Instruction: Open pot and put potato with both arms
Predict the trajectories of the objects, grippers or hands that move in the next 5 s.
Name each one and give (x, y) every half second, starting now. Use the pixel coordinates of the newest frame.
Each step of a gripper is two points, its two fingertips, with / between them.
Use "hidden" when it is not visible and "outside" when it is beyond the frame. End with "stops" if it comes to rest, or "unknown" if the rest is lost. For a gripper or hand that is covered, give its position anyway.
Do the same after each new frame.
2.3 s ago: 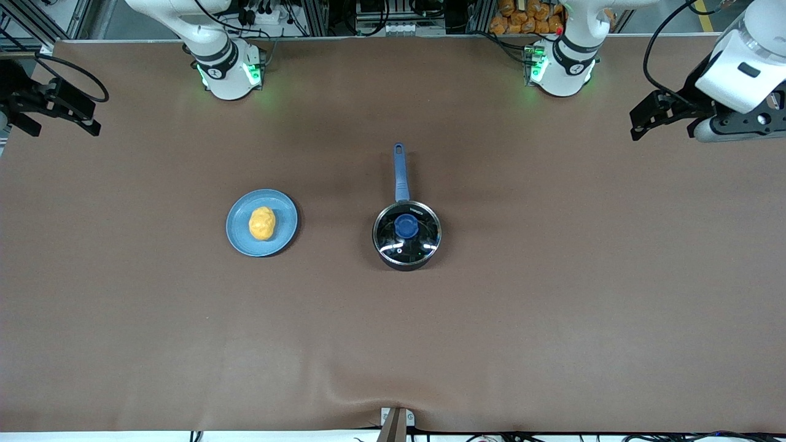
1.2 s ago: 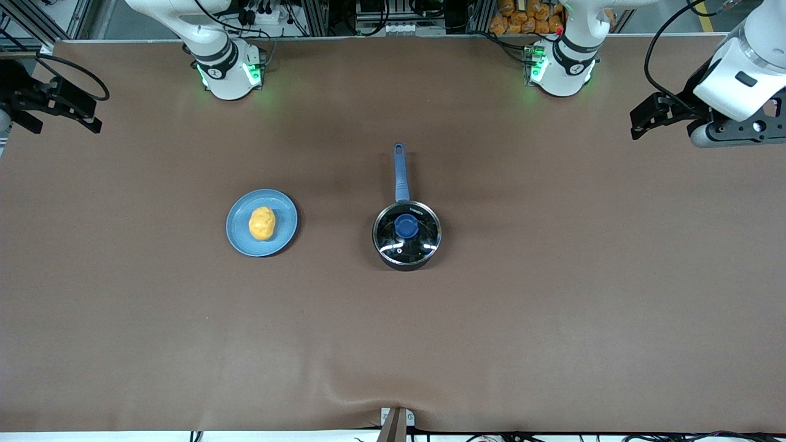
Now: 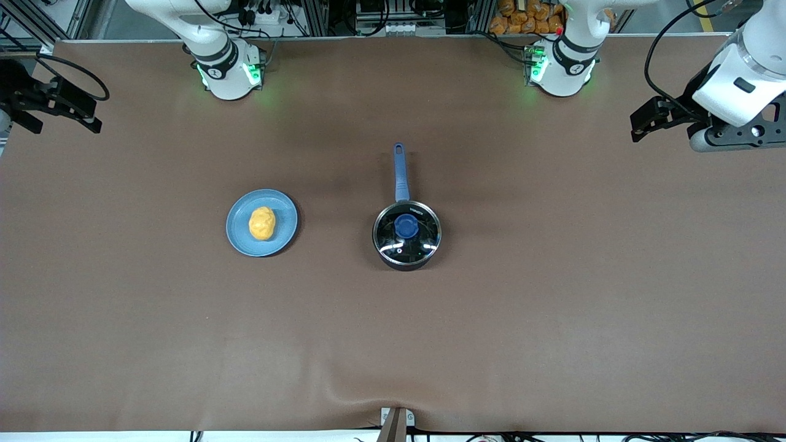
glass lid with blue knob: (407, 233) (407, 233) (407, 233) (407, 233) (407, 233) (407, 233) (407, 233) (407, 233) (407, 233) (422, 236) (454, 242)
robot's left gripper: (635, 138)/(686, 135) (635, 139)/(687, 136) (599, 155)/(649, 153) (477, 197)/(520, 191) (388, 226)/(426, 222) (386, 232)/(422, 227) (386, 231)/(421, 225) (389, 229)/(423, 223) (393, 228)/(423, 223) (396, 229)/(420, 224) (404, 230)/(421, 226)
robot's right gripper: (43, 129)/(98, 128) (43, 129)/(98, 128) (43, 129)/(98, 128) (43, 129)/(98, 128) (43, 129)/(98, 128) (43, 129)/(98, 128) (46, 131)/(100, 130) (49, 133)/(103, 133) (54, 139)/(107, 138) (80, 164)/(128, 164) (120, 196)/(161, 196)

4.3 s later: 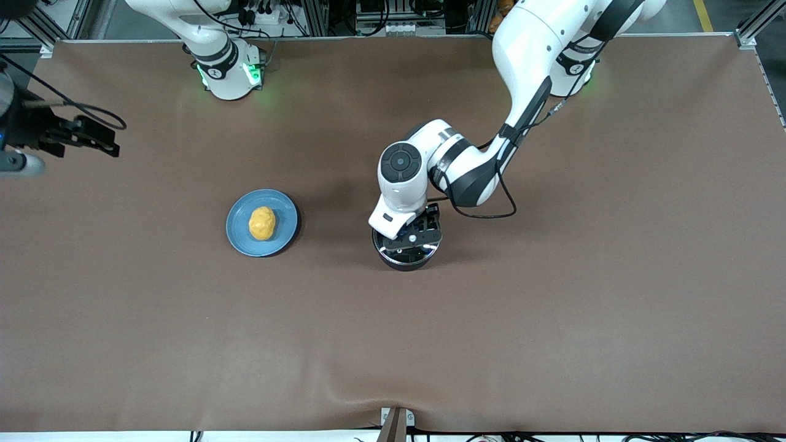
glass lid with blue knob: (407, 233) (438, 239) (470, 245) (504, 256) (538, 270) (573, 285) (581, 289) stops
yellow potato: (262, 223) (262, 223) (262, 223) (262, 223) (262, 223) (262, 223) (273, 228) (289, 234) (325, 236) (379, 234) (401, 235)
robot's left gripper: (394, 229)/(423, 224) (398, 229)/(418, 225) (434, 236)/(452, 233) (527, 254)/(547, 252) (580, 276)/(598, 275) (573, 283)/(589, 283) (574, 288)/(590, 288) (572, 289)/(588, 289) (571, 293)/(604, 294) (610, 293)/(651, 294) (646, 246)/(697, 247)
robot's right gripper: (66, 153)/(116, 152) (96, 179)/(141, 179) (145, 205)/(181, 206) (194, 221)/(226, 222) (238, 227)/(269, 226) (244, 229)/(274, 229) (250, 228)/(270, 228) (250, 238)/(272, 236) (325, 248)/(349, 246) (376, 243)/(399, 239) (389, 239)/(412, 235)

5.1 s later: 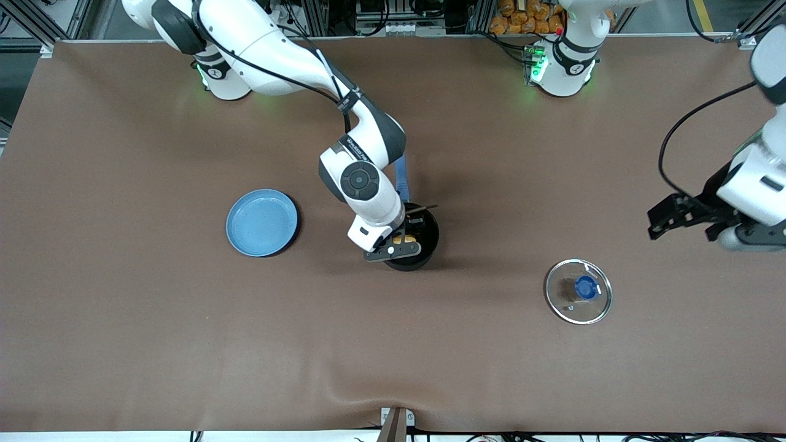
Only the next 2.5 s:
robot's left gripper: (654, 235)/(707, 235) (669, 186)/(725, 183) (662, 161)/(713, 157) (658, 157)/(709, 153) (657, 156)/(707, 153) (653, 155)/(703, 151)
robot's right gripper: (392, 240)/(414, 236) (388, 241)/(419, 237) (375, 242)/(411, 238) (256, 257)/(296, 260) (132, 240)/(175, 247) (68, 173)/(117, 182)

